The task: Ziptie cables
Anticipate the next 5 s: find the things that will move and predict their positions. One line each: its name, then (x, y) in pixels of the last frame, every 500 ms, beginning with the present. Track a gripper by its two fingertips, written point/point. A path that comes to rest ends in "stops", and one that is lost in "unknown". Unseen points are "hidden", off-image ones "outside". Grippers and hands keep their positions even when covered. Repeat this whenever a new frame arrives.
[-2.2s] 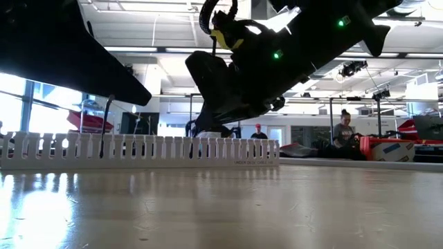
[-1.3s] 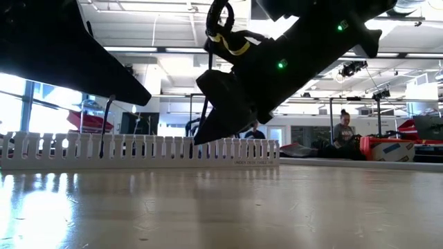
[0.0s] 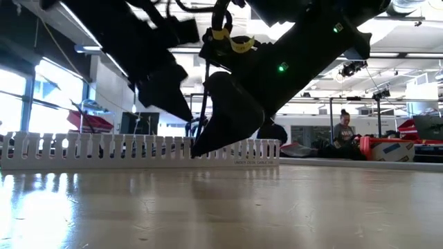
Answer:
white slotted cable duct: (141, 151) (142, 151) (143, 151) (143, 151) (140, 151) (132, 151) stops
black zip tie: (80, 111) (80, 111) (73, 109) (74, 109) (69, 109) (55, 106) (47, 105) (37, 104) stops
black zip tie: (206, 87) (206, 87) (208, 87) (208, 87) (208, 87) (198, 83) (177, 77) stops
bundle of dark cables: (139, 151) (141, 151) (143, 151) (143, 151) (140, 152) (132, 152) stops
robot's left gripper: (192, 116)/(192, 116) (203, 138)/(203, 138) (204, 131)/(204, 131) (207, 124)/(207, 124) (194, 143)/(194, 143) (184, 162)/(184, 162) (188, 158)/(188, 158) (207, 60)/(207, 60) outside outside outside
robot's right gripper: (194, 151)/(194, 151) (194, 152)/(194, 152) (194, 151)/(194, 151) (194, 151)/(194, 151) (193, 150)/(193, 150) (200, 161)/(200, 161) (219, 169)/(219, 169) (319, 95)/(319, 93) (325, 136)/(327, 130) (341, 170)/(341, 163) (341, 174)/(342, 169)

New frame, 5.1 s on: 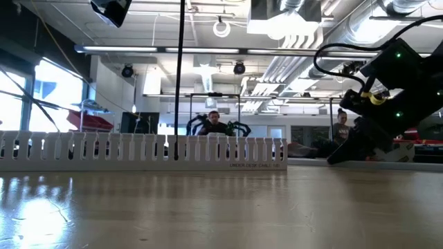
long white duct cover: (360, 164) (360, 164) (360, 164) (360, 164) (359, 164) (359, 163) (358, 163) (357, 163) (356, 162) (309, 139) (232, 101)
robot's right gripper: (337, 173)/(338, 171) (314, 157)/(314, 155) (310, 164)/(308, 156) (304, 177)/(304, 173) (298, 162)/(299, 162) (295, 142)/(295, 142) (297, 161)/(294, 155) (294, 177)/(292, 175) (285, 171)/(285, 171) (273, 133)/(275, 138) (223, 74)/(223, 82)

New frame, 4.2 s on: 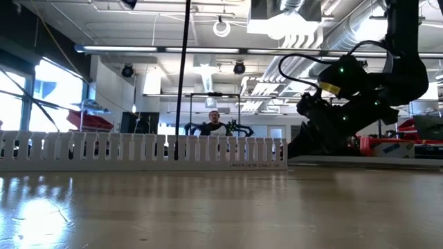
long white duct cover: (356, 161) (278, 123) (201, 86) (143, 99) (130, 105) (128, 106) (130, 109) (130, 113) (132, 120) (133, 126) (134, 131)
black zip tie: (37, 103) (37, 103) (37, 103) (37, 103) (37, 103) (37, 103) (37, 103) (36, 107) (30, 125) (24, 143) (19, 158)
robot's left gripper: outside outside outside (64, 8)/(64, 8) (36, 70)/(36, 70) (28, 83)/(28, 83) (28, 98)/(28, 98) (24, 118)/(24, 118) (26, 134)/(26, 134) (47, 109)/(47, 109) (70, 124)/(70, 124)
robot's right gripper: (279, 158)/(281, 161) (263, 113)/(264, 120) (183, 67)/(184, 75) (96, 94)/(105, 99) (89, 104)/(101, 111) (90, 104)/(101, 112) (94, 108)/(103, 115) (96, 110)/(105, 117) (101, 127)/(110, 132) (98, 130)/(108, 135) (97, 131)/(107, 135)

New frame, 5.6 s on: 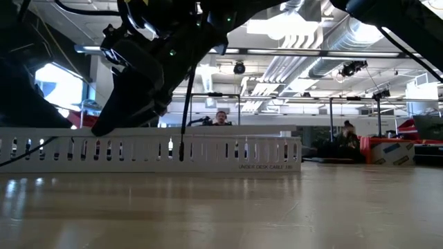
white slotted cable duct: (138, 153) (136, 153) (134, 153) (134, 153) (130, 152) (127, 152) (125, 153) (122, 154) (121, 154) (124, 154) (130, 154)
long white duct cover: (136, 131) (134, 131) (132, 130) (132, 130) (128, 129) (125, 129) (123, 131) (122, 132) (121, 132) (124, 132) (130, 132)
black zip tie: (19, 158) (16, 155) (11, 151) (12, 151) (12, 151) (12, 151) (11, 155) (8, 155) (6, 153) (7, 152) (12, 154)
black zip tie: (192, 79) (189, 80) (189, 90) (187, 120) (196, 125) (205, 129) (238, 170) (252, 191) stops
bundle of dark cables: (138, 154) (135, 154) (133, 154) (133, 154) (130, 154) (127, 154) (125, 154) (123, 155) (122, 155) (124, 155) (130, 155)
robot's left gripper: (63, 144)/(63, 144) (59, 128)/(59, 128) (106, 82)/(106, 82) (120, 89)/(120, 89) (121, 88)/(121, 88) (135, 76)/(135, 76) (144, 132)/(144, 132) (137, 139)/(137, 139) (135, 138)/(135, 138) (138, 135)/(138, 135) (155, 102)/(155, 102)
robot's right gripper: (95, 131)/(105, 136) (139, 69)/(139, 75) (172, 92)/(162, 97) (171, 132)/(165, 126) (179, 144)/(169, 138) (175, 140)/(168, 135) (178, 132)/(168, 129) (179, 88)/(176, 89) (194, 94)/(194, 94) (233, 146)/(233, 146) (232, 118)/(232, 118)

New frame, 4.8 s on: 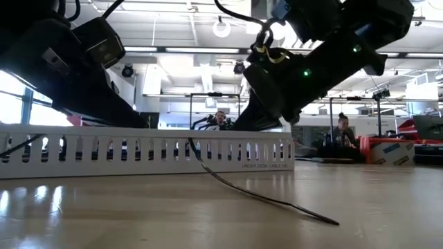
white slotted cable duct: (127, 154) (136, 154) (136, 154) (134, 153) (133, 153) (138, 153) (170, 153) (202, 153) (224, 153) stops
long white duct cover: (126, 132) (135, 132) (135, 132) (134, 132) (133, 131) (138, 131) (169, 134) (201, 136) (223, 139) stops
black zip tie: (8, 152) (17, 156) (17, 156) (26, 164) (35, 173) (44, 179) (55, 173) (66, 168) (78, 163) (95, 162) (98, 161)
black zip tie: (247, 192) (255, 192) (255, 192) (274, 190) (293, 187) (303, 184) (277, 180) (252, 177) (234, 170) (243, 165) (244, 165)
bundle of dark cables: (126, 155) (135, 154) (135, 154) (134, 154) (134, 154) (140, 154) (169, 154) (199, 154) (220, 153) stops
robot's left gripper: (145, 128)/(145, 128) (187, 67)/(187, 67) (240, 111)/(240, 111) (249, 148)/(249, 148) (221, 85)/(221, 85) (37, 102)/(37, 102) (86, 137)/(86, 137) (135, 123)/(135, 123) (150, 139)/(150, 139) (166, 121)/(166, 121) (149, 77)/(149, 77)
robot's right gripper: (235, 145)/(235, 145) (251, 84)/(251, 84) (266, 107)/(266, 107) (280, 136)/(280, 136) (276, 145)/(276, 145) (281, 141)/(281, 141) (305, 152)/(305, 152) (331, 113)/(331, 113) (309, 144)/(309, 144) (297, 124)/(297, 124) (324, 78)/(324, 78)

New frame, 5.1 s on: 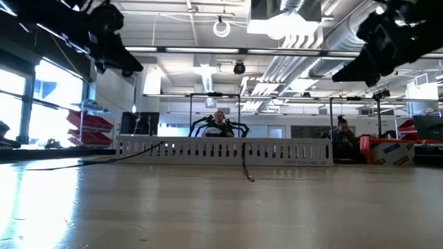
robot's left gripper: (144, 71)/(144, 71) (127, 81)/(127, 81) (122, 84)/(122, 84) (122, 79)/(122, 79) (122, 81)/(122, 81) (120, 65)/(120, 65) (119, 63)/(119, 63) (118, 61)/(118, 61) (109, 54)/(109, 54) stops
robot's right gripper: (330, 79)/(330, 79) (343, 73)/(343, 73) (349, 61)/(349, 61) (348, 55)/(348, 55) (346, 66)/(346, 66) (369, 41)/(369, 41) (384, 34)/(384, 34) stops

